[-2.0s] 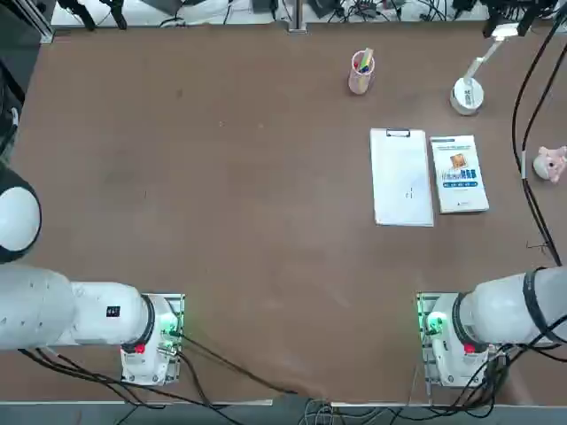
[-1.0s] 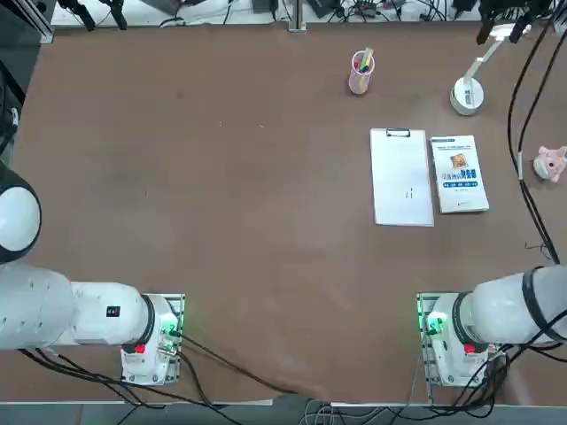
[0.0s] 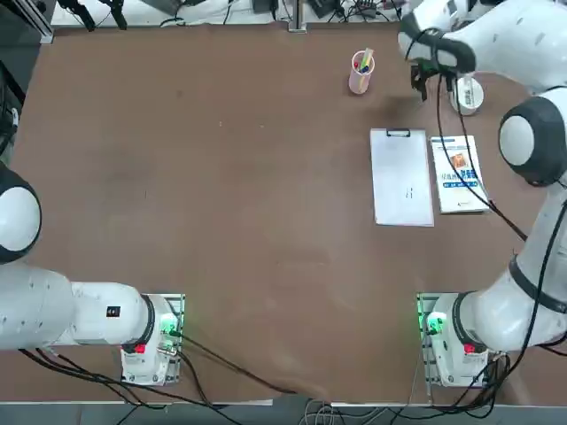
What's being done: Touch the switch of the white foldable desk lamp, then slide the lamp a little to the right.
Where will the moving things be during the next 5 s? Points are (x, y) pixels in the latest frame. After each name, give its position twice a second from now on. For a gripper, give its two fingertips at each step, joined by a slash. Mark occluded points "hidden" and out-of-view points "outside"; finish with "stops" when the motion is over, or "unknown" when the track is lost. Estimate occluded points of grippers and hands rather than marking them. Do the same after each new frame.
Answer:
right gripper: (424, 99)/(450, 92) (430, 114)/(450, 106) (440, 111)/(453, 106) (449, 108)/(457, 104) (456, 103)/(462, 101) (462, 100)/(466, 98) (462, 99)/(467, 97) stops

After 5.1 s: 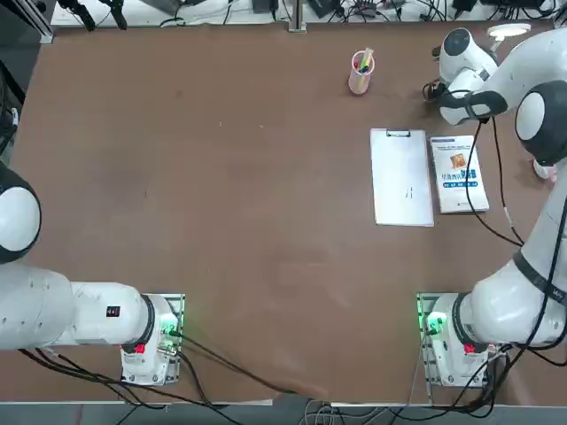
right gripper: (465, 97)/(470, 95) (463, 95)/(468, 93) (457, 93)/(462, 91) (450, 90)/(455, 89) (450, 89)/(462, 86) (455, 82)/(477, 78) (460, 76)/(487, 73) (462, 75)/(491, 73) stops

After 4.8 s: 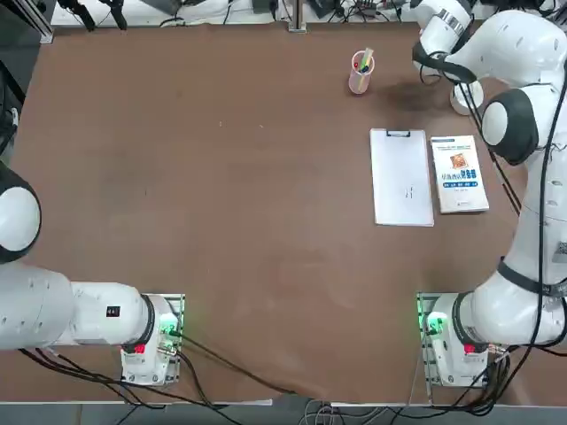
white foldable desk lamp: (481, 71) (481, 71) (481, 71) (481, 71) (481, 71) (488, 70) (496, 69) (501, 74) (503, 85) (509, 87) (511, 90)
right gripper: (462, 80)/(491, 77) (463, 80)/(492, 77) (465, 82)/(490, 79) (468, 82)/(485, 80) (470, 83)/(480, 81) (478, 80)/(487, 78) (485, 77)/(493, 75) (489, 80)/(497, 78) (492, 89)/(500, 87) (499, 92)/(507, 90) (502, 94)/(510, 92)

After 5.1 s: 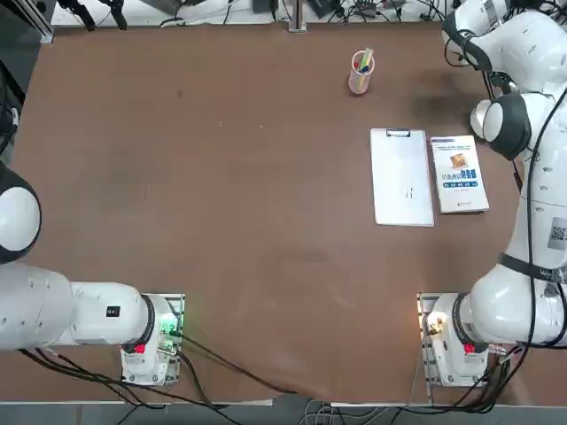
right gripper: (502, 95)/(510, 93) (504, 96)/(512, 94) (504, 97)/(512, 95) (503, 99)/(511, 97) (503, 100)/(511, 98) (499, 101)/(516, 98) (493, 100)/(520, 96) (489, 93)/(518, 90) (485, 84)/(513, 80) (474, 72)/(502, 64) (469, 55)/(491, 41)

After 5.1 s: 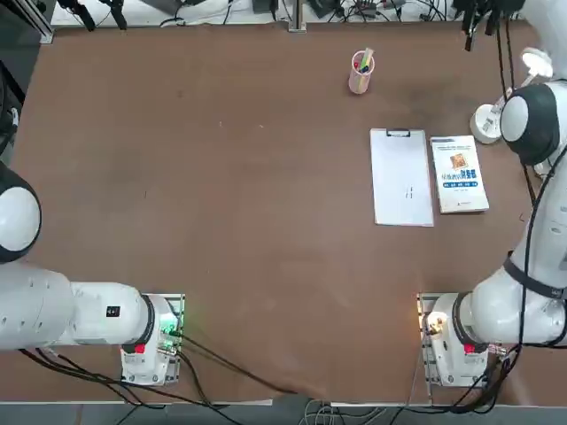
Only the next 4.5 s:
right gripper: (468, 50)/(489, 35) (476, 31)/(503, 19) (495, 22)/(526, 12) (506, 27)/(540, 17) (499, 21)/(533, 13) (492, 15)/(526, 10) (490, 12)/(525, 8) (496, 13)/(531, 10) (499, 16)/(535, 13) (500, 18)/(535, 14)

